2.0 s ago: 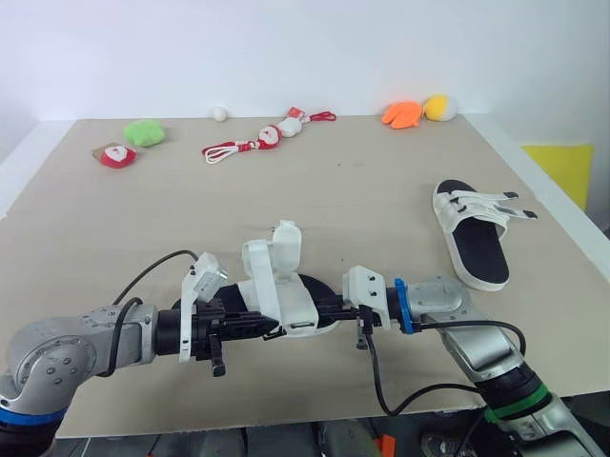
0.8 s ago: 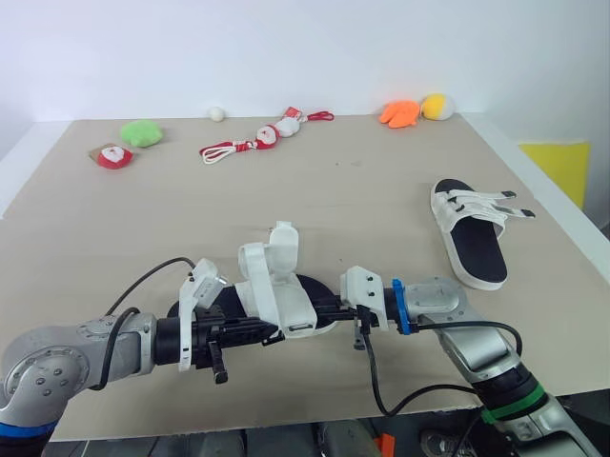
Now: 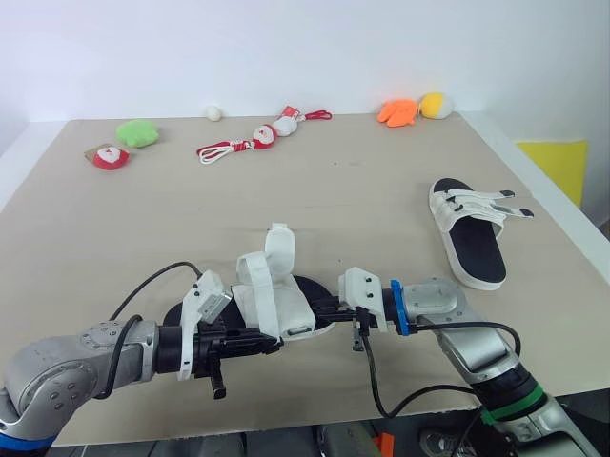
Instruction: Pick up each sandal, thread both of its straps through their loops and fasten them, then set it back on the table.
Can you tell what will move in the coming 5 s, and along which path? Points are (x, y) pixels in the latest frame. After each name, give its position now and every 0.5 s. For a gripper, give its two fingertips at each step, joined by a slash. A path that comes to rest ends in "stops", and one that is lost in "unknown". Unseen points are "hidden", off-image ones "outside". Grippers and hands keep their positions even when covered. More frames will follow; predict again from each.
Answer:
left gripper: (280, 342)/(275, 337) (287, 339)/(262, 308) (278, 302)/(274, 299) (274, 325)/(263, 305) (271, 348)/(252, 310) (247, 369)/(229, 324) (234, 324)/(238, 349) (257, 323)/(257, 359) (286, 332)/(276, 364) (289, 333)/(280, 360) (289, 362)/(285, 366)

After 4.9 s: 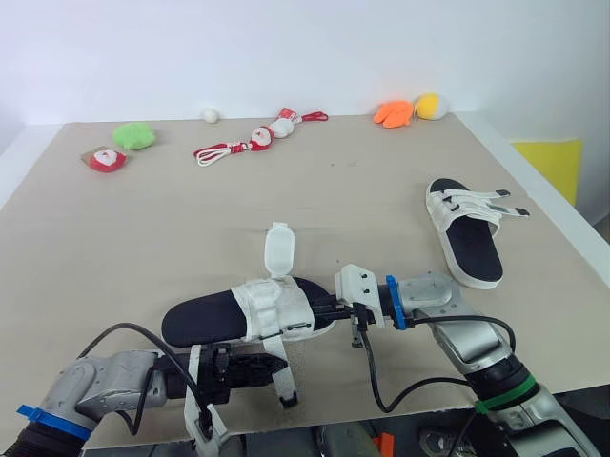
left gripper: (289, 364)/(285, 368) (292, 353)/(287, 359) (287, 319)/(283, 325) (279, 279)/(275, 283) (272, 278)/(268, 280) (265, 277)/(261, 277) (261, 276)/(256, 274) (266, 270)/(258, 268) (267, 269)/(260, 267) (270, 277)/(261, 273) (264, 268)/(258, 267)

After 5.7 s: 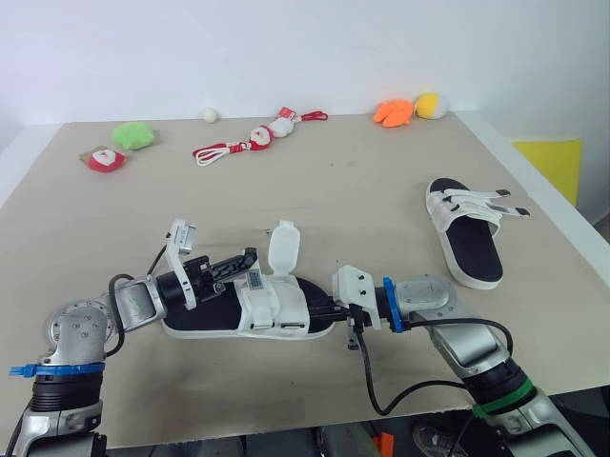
left gripper: (257, 256)/(254, 257) (259, 271)/(254, 270) (268, 272)/(258, 268) (246, 239)/(246, 249) (255, 224)/(266, 255) (268, 227)/(277, 249) (290, 187)/(290, 194) (308, 217)/(306, 232) (320, 262)/(318, 288) (310, 281)/(307, 311) (312, 321)/(302, 346)

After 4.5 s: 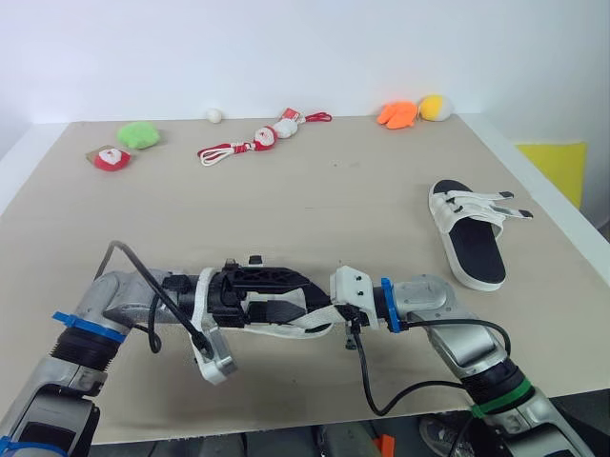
left gripper: (310, 281)/(307, 311) (312, 321)/(302, 346) (262, 299)/(244, 241) (270, 357)/(254, 310) (278, 374)/(265, 340) (287, 329)/(278, 313) (294, 292)/(289, 290) (295, 285)/(291, 284) (294, 289)/(290, 288) (295, 287)/(291, 286) (300, 290)/(295, 289)

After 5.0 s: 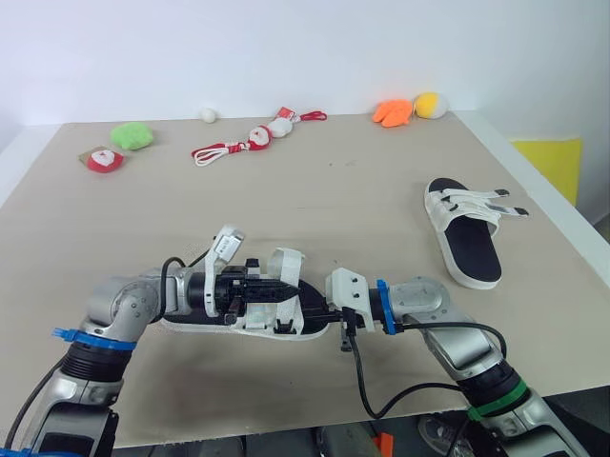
left gripper: (300, 290)/(295, 289) (301, 299)/(296, 296) (303, 302)/(298, 299) (306, 300)/(301, 297) (307, 299)/(302, 296) (303, 301)/(299, 298) (305, 300)/(300, 297) (306, 298)/(301, 295) (305, 302)/(301, 300) (305, 309)/(300, 306) (304, 316)/(299, 312)

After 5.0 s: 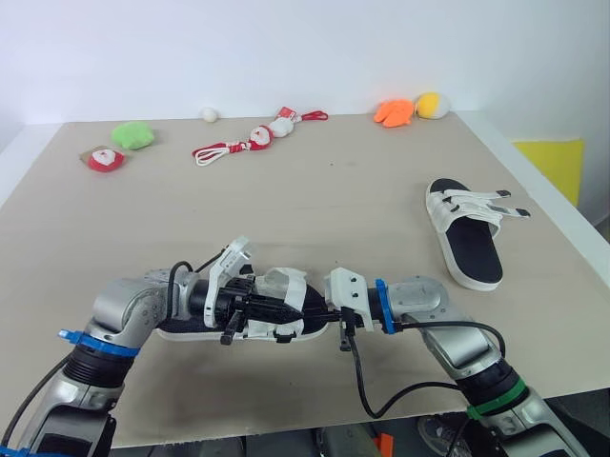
left gripper: (304, 316)/(299, 312) (303, 317)/(299, 313) (304, 304)/(298, 304) (304, 290)/(298, 294) (300, 305)/(295, 305) (292, 330)/(287, 316) (283, 337)/(275, 300) (252, 375)/(243, 332) (277, 382)/(261, 343) (293, 385)/(280, 360) (284, 392)/(280, 387)

